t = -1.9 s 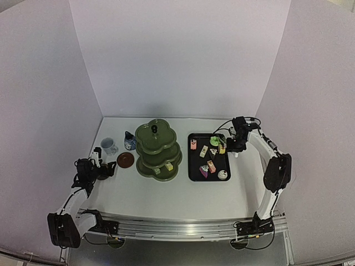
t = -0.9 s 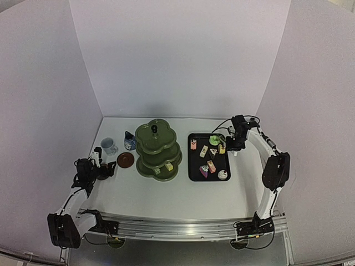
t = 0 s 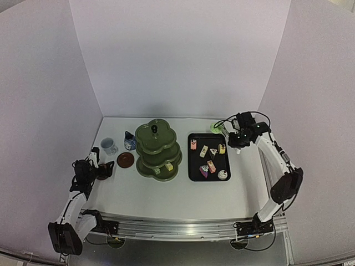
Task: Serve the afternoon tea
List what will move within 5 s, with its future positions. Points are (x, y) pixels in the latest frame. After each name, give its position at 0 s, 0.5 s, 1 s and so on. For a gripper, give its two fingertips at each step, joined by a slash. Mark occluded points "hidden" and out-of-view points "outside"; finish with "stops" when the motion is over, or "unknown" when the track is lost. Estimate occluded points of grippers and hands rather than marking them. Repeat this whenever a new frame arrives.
metal tongs: (227, 137) (205, 167) (177, 190) (156, 184) (154, 180) (154, 178) (154, 178) (155, 178) (154, 183) (153, 173) (173, 130)
green donut: (216, 128) (188, 158) (155, 183) (138, 174) (140, 168) (143, 165) stops
right gripper: (228, 144)/(232, 141) (209, 174)/(213, 170) (182, 197)/(185, 192) (158, 190)/(162, 185) (155, 186)/(158, 181) (154, 183)/(158, 180) (154, 183)/(158, 180) (155, 184)/(160, 180) (155, 189)/(160, 184) (159, 182)/(163, 176) (179, 144)/(184, 140)

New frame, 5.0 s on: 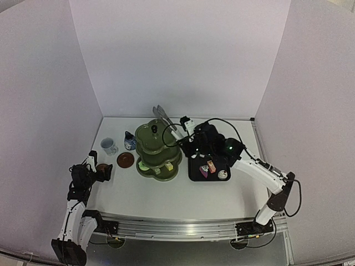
metal tongs: (173, 130) (218, 125) (223, 157) (224, 170) (223, 173) (223, 172) (220, 147) (205, 141) (193, 140) (187, 143) (185, 144)
pink rectangular cake: (211, 166) (211, 166) (211, 166) (211, 166) (211, 166) (213, 164) (206, 136) (185, 130) hidden hidden hidden
left gripper: (112, 164)/(113, 166) (111, 161)/(113, 163) (112, 162)/(113, 164) (113, 162)/(114, 164) (113, 163)/(114, 164) (112, 163)/(114, 165) (111, 157)/(113, 159) (118, 157)/(119, 159) (122, 158)/(124, 160) stops
right gripper: (179, 144)/(184, 140) (217, 135)/(225, 133) (225, 164)/(230, 160) (226, 176)/(231, 171) (224, 178)/(228, 173) (224, 176)/(228, 172) (223, 155)/(227, 152) (210, 148)/(213, 143) (200, 146)/(202, 141) (194, 149)/(196, 144) (191, 150)/(194, 145)

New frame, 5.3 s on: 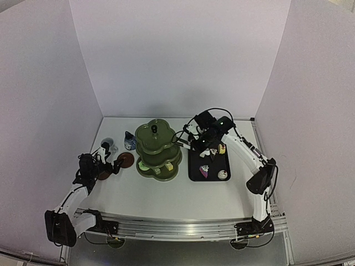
metal tongs: (185, 144) (195, 145) (205, 151) (209, 155) (209, 156) (208, 157) (207, 157) (207, 157) (209, 150) (201, 152) (188, 160)
cream rectangular cake: (204, 151) (204, 151) (204, 151) (204, 151) (203, 151) (203, 151) (203, 151) (203, 151) (202, 140) (189, 142) (170, 152)
right gripper: (191, 150)/(194, 144) (199, 151)/(202, 145) (206, 157)/(211, 152) (207, 159)/(213, 155) (206, 159)/(212, 156) (206, 159)/(211, 157) (205, 159)/(210, 157) (205, 159)/(210, 157) (208, 154)/(213, 152) (203, 157)/(207, 154) (192, 166)/(195, 161)

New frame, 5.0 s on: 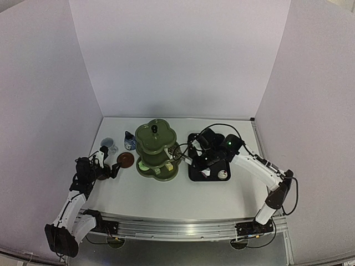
metal tongs: (187, 161) (186, 158) (186, 158) (187, 160) (196, 162) (207, 163) (220, 163) (219, 164) (218, 164) (211, 170) (204, 176)
chocolate cake wedge: hidden hidden hidden hidden hidden hidden (213, 154) (213, 154) hidden hidden (180, 161)
right gripper: (191, 166)/(195, 162) (189, 163)/(192, 158) (188, 163)/(192, 158) (191, 166)/(195, 160) (199, 168)/(203, 163) (208, 169)/(213, 165) (218, 167)/(224, 164) (217, 167)/(223, 164) (216, 167)/(221, 165) (212, 175)/(216, 172) (208, 184)/(212, 180)

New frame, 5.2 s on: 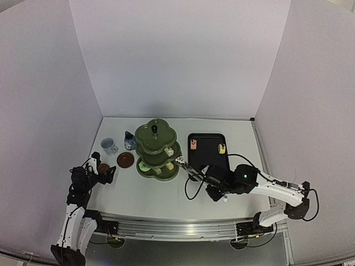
metal tongs: (201, 178) (177, 177) (165, 169) (161, 163) (160, 161) (159, 161) (159, 161) (165, 165) (181, 170) (212, 174) (213, 179)
chocolate cake wedge: (180, 161) (153, 162) (143, 154) hidden hidden hidden hidden hidden hidden hidden hidden
right gripper: (206, 187)/(210, 183) (187, 187)/(190, 182) (171, 176)/(175, 172) (164, 169)/(168, 165) (160, 166)/(164, 162) (159, 166)/(164, 161) (160, 167)/(165, 162) (168, 171)/(172, 165) (183, 177)/(188, 171) (210, 178)/(216, 174) (211, 181)/(217, 178)

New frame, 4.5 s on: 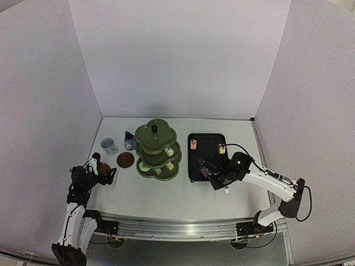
metal tongs: (214, 175) (213, 179) (211, 181) (212, 182) (211, 181) (212, 178) (213, 173) (212, 170) (205, 173) (193, 172) (177, 167)
purple cake wedge: (204, 171) (204, 171) (204, 171) (204, 171) (203, 169) (203, 168) (202, 161) (200, 157) (187, 160) (173, 160) (156, 157)
right gripper: (211, 178)/(217, 175) (211, 182)/(217, 178) (209, 182)/(215, 178) (209, 183)/(215, 179) (209, 181)/(214, 178) (210, 180)/(215, 177) (212, 177)/(217, 174) (213, 175)/(217, 172) (208, 181)/(212, 176) (199, 180)/(203, 176) (183, 175)/(186, 170)

